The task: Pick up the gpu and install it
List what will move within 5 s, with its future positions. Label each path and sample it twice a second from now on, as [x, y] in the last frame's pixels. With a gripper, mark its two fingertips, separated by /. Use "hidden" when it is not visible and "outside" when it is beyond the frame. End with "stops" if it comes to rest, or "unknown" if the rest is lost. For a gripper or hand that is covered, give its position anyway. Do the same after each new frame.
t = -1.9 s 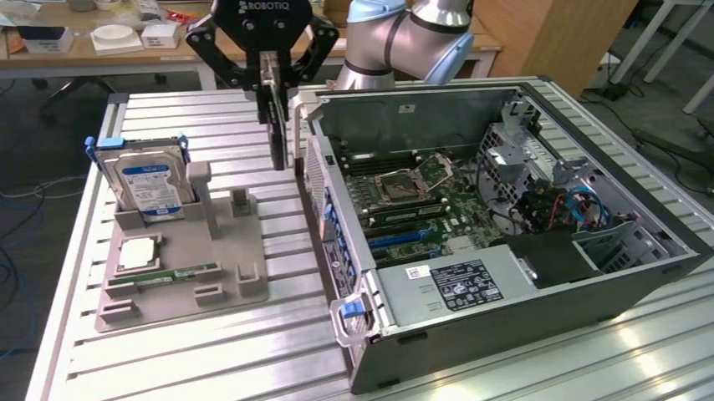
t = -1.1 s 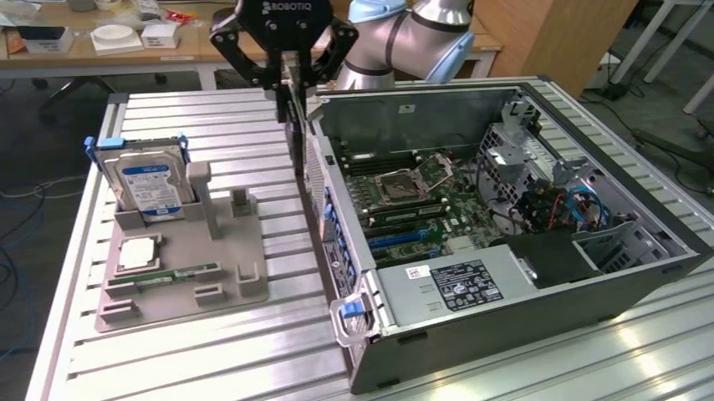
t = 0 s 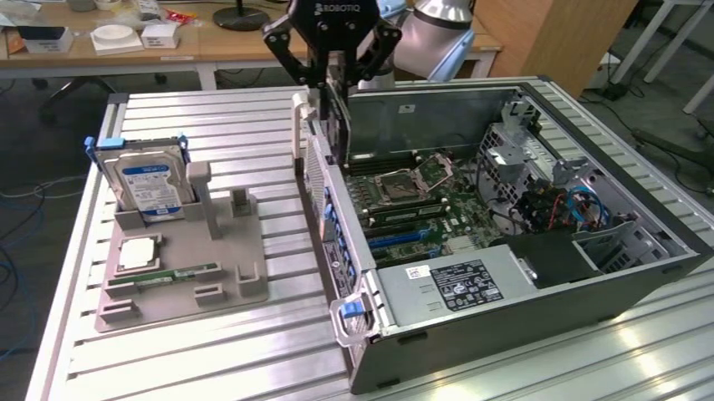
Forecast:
graphics card: [338, 115] [352, 113] [366, 112] [380, 110] [390, 110] [400, 110] [409, 110] [419, 109] [429, 109] [440, 108] [448, 107]
gripper: [338, 120]/[324, 121] [352, 119]/[338, 120] [366, 118]/[352, 119] [378, 117]/[365, 118] [388, 116]/[375, 118] [397, 116]/[384, 117] [408, 115]/[395, 116] [418, 114]/[406, 116] [429, 114]/[417, 115] [439, 113]/[427, 114] [449, 112]/[437, 113]

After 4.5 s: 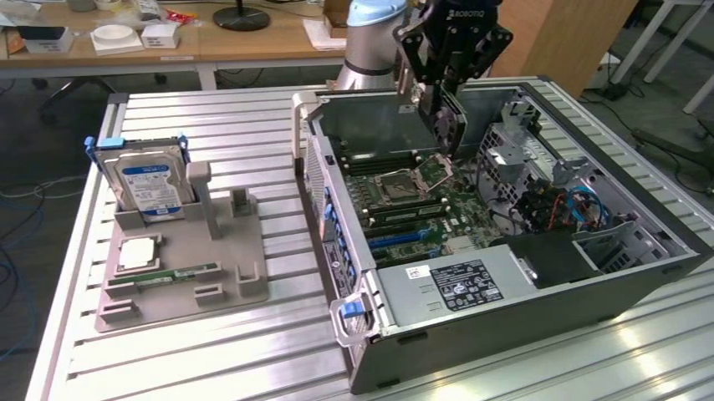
graphics card: [440, 108] [448, 107] [457, 107] [466, 106] [473, 106] stops
gripper: [439, 113]/[427, 114] [449, 112]/[437, 113] [458, 112]/[447, 113] [466, 111]/[455, 112] [476, 110]/[465, 112] [484, 110]/[472, 111] stops

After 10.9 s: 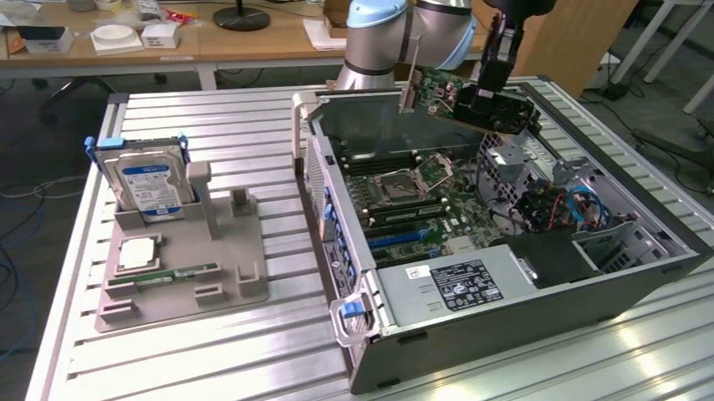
graphics card: [467, 100] [467, 100] [465, 100] [465, 102] [463, 103] [462, 106] [460, 108] [459, 111] [456, 114] [448, 122] [439, 128]
gripper: [478, 106]/[477, 113] [478, 106]/[477, 113] [477, 106]/[478, 113] [476, 106]/[478, 113] [476, 105]/[479, 113] [475, 105]/[479, 113] [472, 109]/[476, 116] [469, 111]/[474, 119] [466, 115]/[470, 123] [459, 123]/[464, 131] [450, 130]/[455, 137]

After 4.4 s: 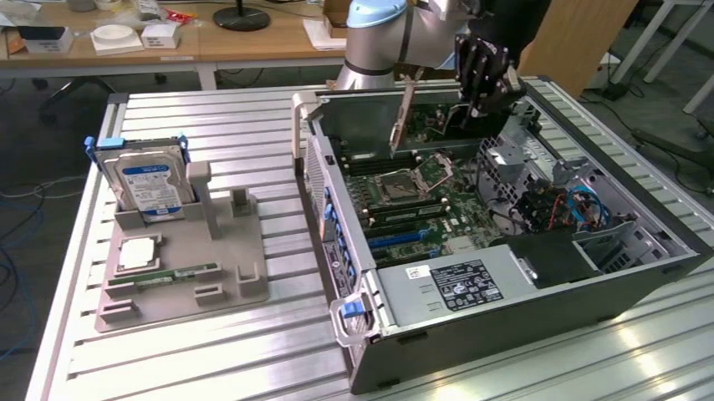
graphics card: [450, 120] [441, 127] [435, 131] [432, 135] [428, 140] [424, 146] [421, 151] [419, 157] [418, 163] [418, 168] [418, 174]
gripper: [461, 121]/[466, 129] [451, 129]/[456, 137] [444, 131]/[449, 138] [443, 134]/[447, 142] [444, 138]/[449, 146] [436, 144]/[441, 152] [437, 150]/[442, 158] [433, 155]/[438, 164] [432, 161]/[436, 170] [431, 167]/[435, 176] [429, 172]/[434, 180]

